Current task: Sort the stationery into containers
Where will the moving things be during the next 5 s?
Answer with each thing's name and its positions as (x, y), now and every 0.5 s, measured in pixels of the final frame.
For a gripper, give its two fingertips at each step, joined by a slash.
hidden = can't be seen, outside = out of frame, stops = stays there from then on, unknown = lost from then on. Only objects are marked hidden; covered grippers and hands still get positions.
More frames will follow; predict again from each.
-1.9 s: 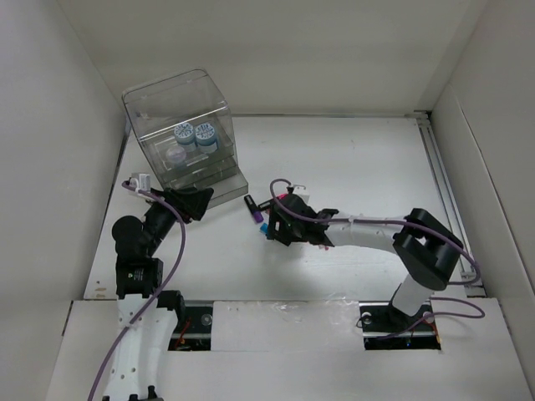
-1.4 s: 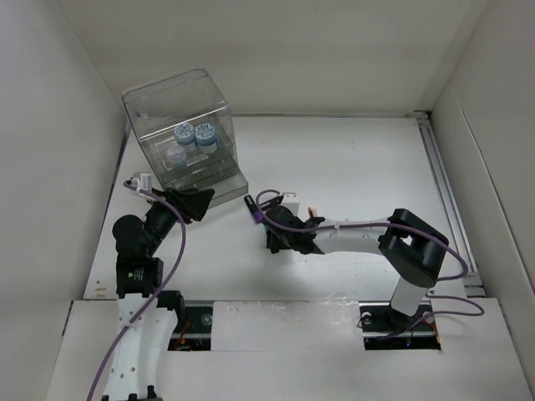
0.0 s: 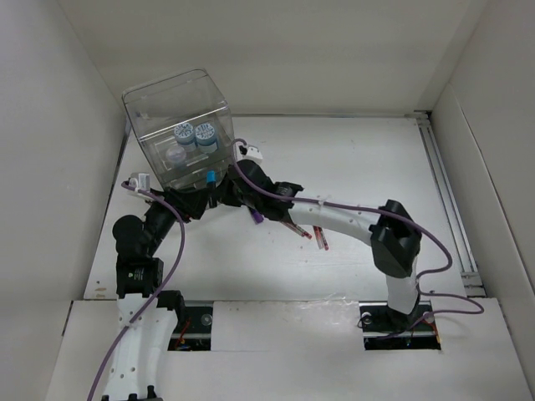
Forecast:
purple-capped highlighter: (253, 209) (253, 209) (253, 209) hidden hidden hidden hidden hidden (183, 181) stops
robot's right gripper: (216, 192)/(217, 192) (208, 179)/(220, 184) (246, 201)/(249, 201) (253, 213)/(265, 214) (253, 213)/(263, 214) (256, 215)/(261, 215) (259, 223)/(264, 223) (209, 183)/(221, 186) (259, 181)/(260, 182) (285, 186)/(298, 193) (279, 195)/(289, 200)

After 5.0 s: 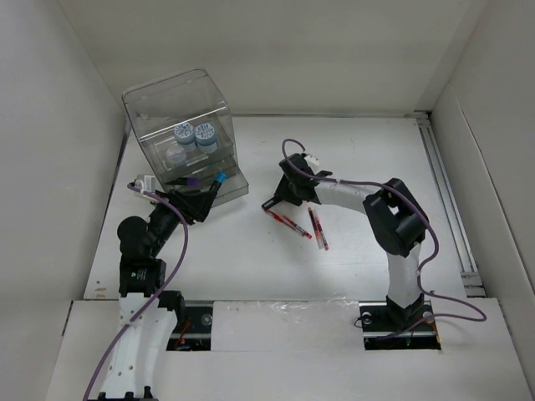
pink-capped highlighter: (275, 200) (273, 195) (275, 189) (255, 187) (219, 190) (190, 193) (190, 193) (190, 193) (190, 193) hidden (185, 190)
robot's left gripper: (199, 190)/(214, 190) (199, 190)/(214, 190) (200, 191)/(215, 191) (200, 191)/(213, 191) (198, 191)/(209, 190) (206, 199)/(207, 198) (207, 211)/(208, 210) (204, 211)/(206, 210) (203, 208)/(204, 207) (216, 203)/(218, 202) (216, 197)/(217, 196)
robot's right gripper: (278, 194)/(287, 198) (275, 188)/(282, 191) (280, 184)/(282, 185) (275, 163)/(278, 165) (217, 167)/(222, 170) (235, 174)/(236, 174) (268, 183)/(268, 183) (264, 193)/(264, 193) (238, 202)/(238, 202) (229, 190)/(229, 190) (244, 189)/(244, 189)

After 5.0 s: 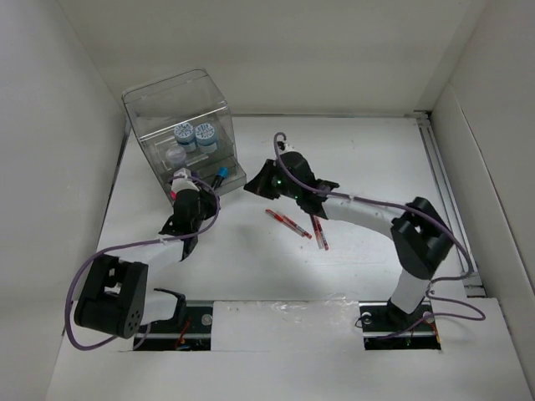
blue-capped highlighter: (217, 180) (212, 171) (209, 164) stops
purple-capped highlighter: (182, 174) hidden hidden hidden (171, 154) stops
pink-capped highlighter: (185, 190) (181, 177) (176, 170) stops
clear upper drawer: (200, 172) (195, 164) (192, 157) stops
robot's left gripper: (216, 197)/(217, 196) (213, 176)/(214, 175) (210, 177)/(211, 176) (207, 172)/(208, 171) (203, 168)/(207, 166) (198, 193)/(204, 186) (199, 199)/(202, 191) (203, 200)/(204, 193) (200, 200)/(200, 192) (195, 195)/(195, 184) (196, 195)/(197, 188)
robot's right gripper: (245, 187)/(245, 187) (268, 191)/(268, 191) (284, 193)/(284, 193) (285, 197)/(285, 197) (286, 197)/(286, 197) (285, 198)/(285, 198) (284, 198)/(284, 198) (283, 200)/(283, 200) stops

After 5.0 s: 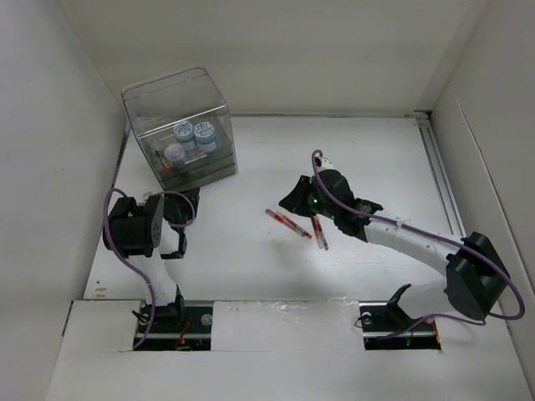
clear lower drawer: (193, 164) (193, 164) (193, 163) (193, 162) (193, 162) (193, 162) (193, 162) (193, 164) (197, 173) (202, 183) (205, 185)
robot's left gripper: (196, 195)/(197, 188) (194, 182)/(195, 177) (194, 179)/(194, 175) (194, 179)/(195, 178) (195, 192)/(196, 191) (195, 183)/(196, 176) (193, 179)/(194, 174) (194, 178)/(194, 176) (195, 190)/(196, 188) (201, 206)/(202, 205) (192, 200)/(195, 195)

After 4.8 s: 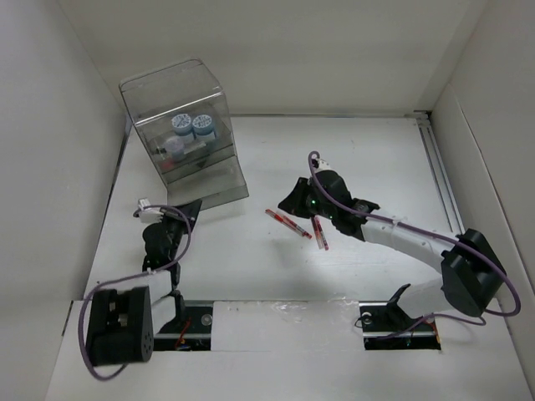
robot's left gripper: (198, 201)/(199, 199) (199, 210)/(202, 205) (196, 208)/(205, 198) (201, 215)/(212, 200) (207, 214)/(219, 200) (203, 210)/(215, 196) (207, 215)/(218, 199) (202, 214)/(216, 200) (212, 216)/(232, 202) (210, 219)/(231, 211) (240, 214)/(264, 214)
robot's right gripper: (280, 205)/(281, 205) (280, 205)/(283, 206) (290, 196)/(299, 199) (291, 199)/(305, 205) (296, 207)/(296, 207) (287, 212)/(295, 214) (275, 212)/(286, 215) (278, 215)/(291, 218) (277, 214)/(294, 218) (292, 218)/(297, 219) (297, 223)/(302, 224)

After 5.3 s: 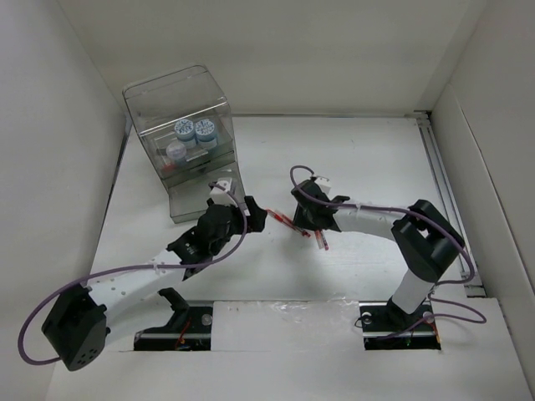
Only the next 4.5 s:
red pen with clear cap: (293, 223) (287, 220) (286, 221) (285, 224) (286, 224) (245, 203) (209, 190) (204, 194) stops
red pen with red grip: (285, 223) (285, 223) (284, 224) (279, 228) (273, 230) (273, 231) (273, 231) (273, 231) hidden hidden
robot's left gripper: (241, 211)/(265, 211) (230, 198)/(255, 197) (228, 199)/(253, 199) (226, 201)/(251, 199) (226, 201)/(251, 199) (214, 200)/(237, 196) (211, 206)/(234, 201) (245, 224)/(271, 225) (269, 229)/(290, 231) (273, 233)/(284, 234)
robot's right gripper: (296, 222)/(301, 223) (291, 218)/(299, 220) (289, 221)/(296, 222) (287, 225)/(290, 226) (286, 226)/(286, 226) (251, 195)/(251, 195) (215, 192)/(224, 196) (281, 179)/(286, 183) (313, 190)/(322, 197) (328, 191)/(337, 198)

